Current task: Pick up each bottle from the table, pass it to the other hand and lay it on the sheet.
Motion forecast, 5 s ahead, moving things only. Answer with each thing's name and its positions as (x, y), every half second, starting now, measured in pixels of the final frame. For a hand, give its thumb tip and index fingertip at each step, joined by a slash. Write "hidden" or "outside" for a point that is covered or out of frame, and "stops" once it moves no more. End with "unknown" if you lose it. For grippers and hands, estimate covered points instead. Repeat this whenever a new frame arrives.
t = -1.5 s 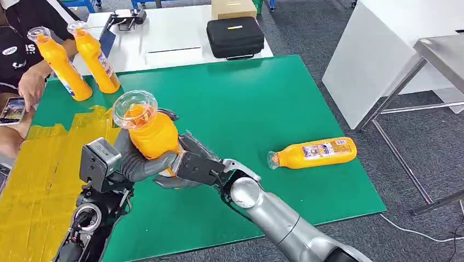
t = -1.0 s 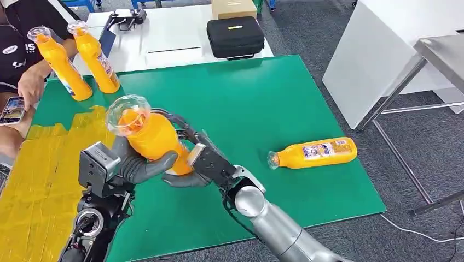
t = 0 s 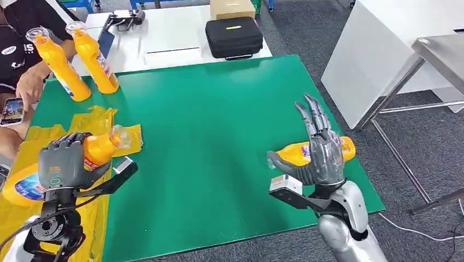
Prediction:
orange bottle with clear cap: (67, 166) (70, 168) (74, 170) (78, 172) (78, 172) (78, 172) (78, 172) (78, 172) (70, 169) (50, 161) (7, 113)
left robot hand: (108, 165)/(88, 134) (116, 168)/(97, 138) (123, 171)/(105, 142) (130, 174)/(114, 145) (120, 178)/(103, 137) (111, 179)/(98, 128) (108, 178)/(98, 124) (109, 174)/(98, 122) (112, 169)/(99, 119) (117, 164)/(105, 117) (122, 161)/(110, 117)
right robot hand: (269, 154)/(297, 104) (280, 162)/(305, 112) (291, 170)/(312, 121) (302, 177)/(320, 129) (332, 171)/(338, 122) (351, 160)/(353, 124) (356, 155)/(359, 129) (343, 156)/(345, 127) (328, 161)/(326, 128) (323, 171)/(314, 137) (319, 174)/(307, 142)
human hand on the left: outside outside outside outside outside (9, 82)/(10, 92) (40, 71)/(46, 82) (70, 62)/(79, 73) (68, 74)/(74, 86) (41, 108)/(39, 125) (12, 97)/(26, 120)
human hand on the right: (17, 96)/(26, 111) (18, 96)/(27, 111) (19, 96)/(28, 110) (20, 96)/(28, 110) (15, 95)/(28, 109) (17, 91)/(19, 101) (22, 90)/(21, 99) stops

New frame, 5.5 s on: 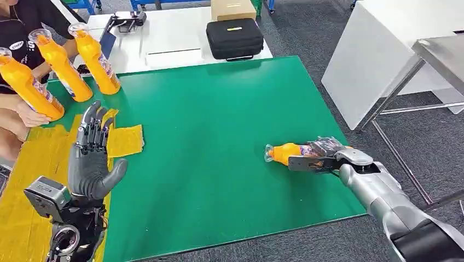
orange bottle with clear cap: (308, 153) (280, 124) (241, 121) (202, 118) (169, 130) (144, 146) (141, 148) (138, 149) (112, 151) (87, 152) (94, 153)
left robot hand: (124, 161)/(112, 119) (137, 166)/(120, 127) (155, 168)/(139, 122) (173, 171)/(158, 118) (175, 169)/(162, 116) (168, 166)/(156, 117) (164, 167)/(156, 125) (161, 167)/(155, 132) (134, 160)/(127, 131) (108, 153)/(98, 130) (118, 166)/(105, 131)
right robot hand: (314, 172)/(304, 144) (278, 145)/(287, 117) (235, 146)/(252, 118) (193, 147)/(216, 119) (167, 162)/(185, 125) (155, 181)/(160, 133) (152, 184)/(158, 135) (149, 187)/(155, 138) (185, 164)/(203, 113) (220, 142)/(252, 88) (238, 138)/(274, 88)
human hand on the left: (36, 107)/(51, 119) (25, 96)/(32, 106) (43, 84)/(51, 93) (61, 72)/(71, 79) (68, 67)/(78, 74) stops

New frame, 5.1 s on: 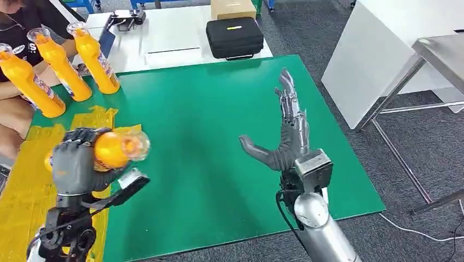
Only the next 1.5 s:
left robot hand: (122, 169)/(109, 130) (128, 165)/(127, 133) (123, 169)/(124, 141) (121, 167)/(120, 136)
right robot hand: (241, 138)/(277, 89) (251, 162)/(273, 100) (253, 171)/(273, 106) (254, 169)/(276, 108)
human hand on the left: (67, 67)/(76, 75) (72, 64)/(83, 69) stops

